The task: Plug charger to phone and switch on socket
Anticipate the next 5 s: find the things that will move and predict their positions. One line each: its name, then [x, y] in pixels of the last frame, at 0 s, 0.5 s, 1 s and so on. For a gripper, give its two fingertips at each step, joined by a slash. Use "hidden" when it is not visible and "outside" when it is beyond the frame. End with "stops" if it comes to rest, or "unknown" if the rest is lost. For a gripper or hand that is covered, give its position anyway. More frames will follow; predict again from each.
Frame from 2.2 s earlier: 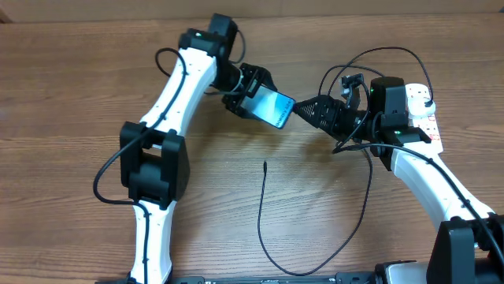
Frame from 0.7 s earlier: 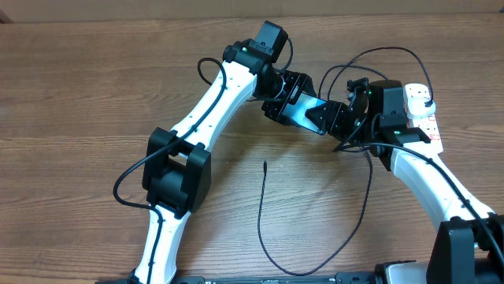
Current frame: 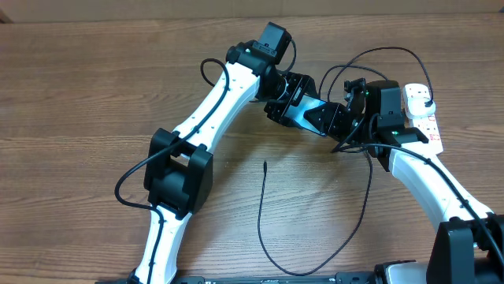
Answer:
Galaxy phone with blue screen: [303, 113] [304, 113] [306, 114] [306, 114] [311, 116] [310, 98] [309, 80] [309, 62] [305, 62] [304, 65] [302, 68]
robot's left gripper: [303, 124]/[316, 98] [303, 124]/[317, 99] [305, 125]/[318, 99] [305, 125]/[318, 100] [295, 125]/[313, 90] [276, 104]/[295, 66] [260, 85]/[281, 44] [260, 76]/[282, 36] [258, 69]/[280, 30] [267, 73]/[291, 34] [265, 66]/[282, 37]
robot's right gripper: [306, 116]/[315, 121] [308, 117]/[313, 120] [309, 118]/[312, 119] [310, 118]/[312, 119] [310, 119]/[312, 120] [311, 115]/[312, 116] [310, 90]/[310, 90] [310, 65]/[310, 65] [305, 68]/[305, 68] [302, 67]/[302, 67] [299, 70]/[299, 70]

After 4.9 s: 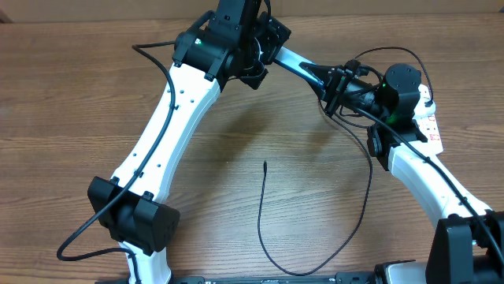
robot's left gripper: [265, 68]/[284, 35] [270, 72]/[287, 43] [275, 63]/[282, 50] [279, 57]/[282, 50] [275, 65]/[284, 48] [271, 68]/[292, 28] [270, 65]/[288, 29] [274, 54]/[281, 40] [277, 48]/[279, 43] stops

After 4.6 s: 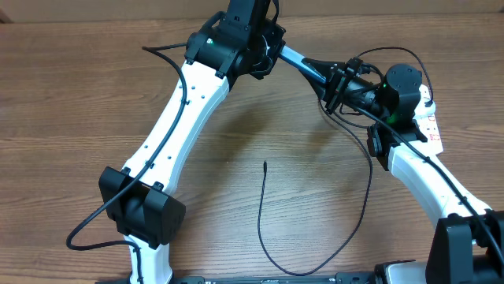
Galaxy phone with blue screen: [299, 62] [299, 63] [299, 63] [299, 64] [265, 52] [226, 61] [193, 68] stops
robot's left gripper: [277, 47]/[278, 44] [277, 47]/[278, 46] [277, 48]/[277, 47] [276, 47]/[276, 47] [237, 33]/[237, 32] [201, 29]/[201, 29] [197, 37]/[197, 36] stops
robot's right gripper: [303, 63]/[301, 68] [302, 63]/[300, 69] [304, 60]/[299, 72] [308, 49]/[295, 82] [311, 44]/[294, 84] [299, 61]/[300, 82] [280, 110]/[295, 116] [274, 135]/[307, 137] [267, 141]/[300, 141] [260, 159]/[294, 161] [259, 174]/[288, 175]

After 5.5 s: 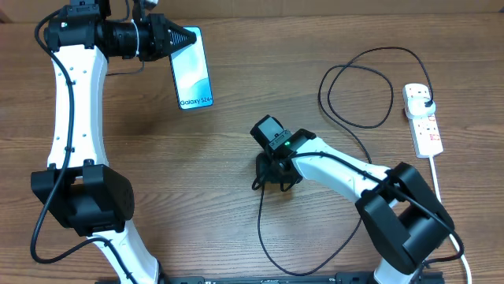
Galaxy phone with blue screen: [191, 68] [191, 68] [191, 68] [191, 68] [191, 68] [192, 63] [193, 49] [194, 28] [201, 18] [211, 16] [213, 17]
black charger cable plug: hidden hidden hidden hidden hidden [243, 124] [241, 102] [236, 84] [233, 72] [232, 65] [232, 65]
robot's left gripper: [194, 38]/[194, 38] [194, 38]/[194, 38] [194, 38]/[194, 38] [194, 38]/[194, 38] [194, 38]/[194, 38] [194, 34]/[194, 34] [195, 17]/[195, 17] outside outside outside outside
robot's right gripper: [262, 176]/[282, 176] [261, 173]/[275, 173] [262, 173]/[271, 173] [267, 174]/[268, 174] [259, 176]/[259, 176] [236, 150]/[236, 150] [240, 110]/[240, 110] [237, 98]/[237, 98] [234, 77]/[234, 77] stops

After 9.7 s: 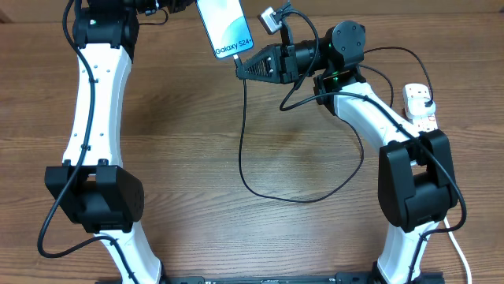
Galaxy phone with blue screen: [221, 17] [221, 17] [221, 14] [220, 12] [220, 12] [217, 12] [216, 12] [217, 12] [217, 10] [216, 7] [221, 4]
black charger cable plug: [239, 62] [238, 62] [237, 59] [237, 56] [238, 56] [237, 54] [238, 54] [239, 53] [238, 51] [238, 48] [239, 46]
robot's right gripper: [239, 71]/[239, 71] [239, 72]/[239, 72] [238, 70]/[238, 70] [238, 66]/[238, 66] [238, 66]/[238, 66] [239, 63]/[239, 63] [241, 62]/[241, 62] [241, 61]/[241, 61] [240, 60]/[240, 60] [240, 57]/[240, 57] [233, 56]/[233, 56]

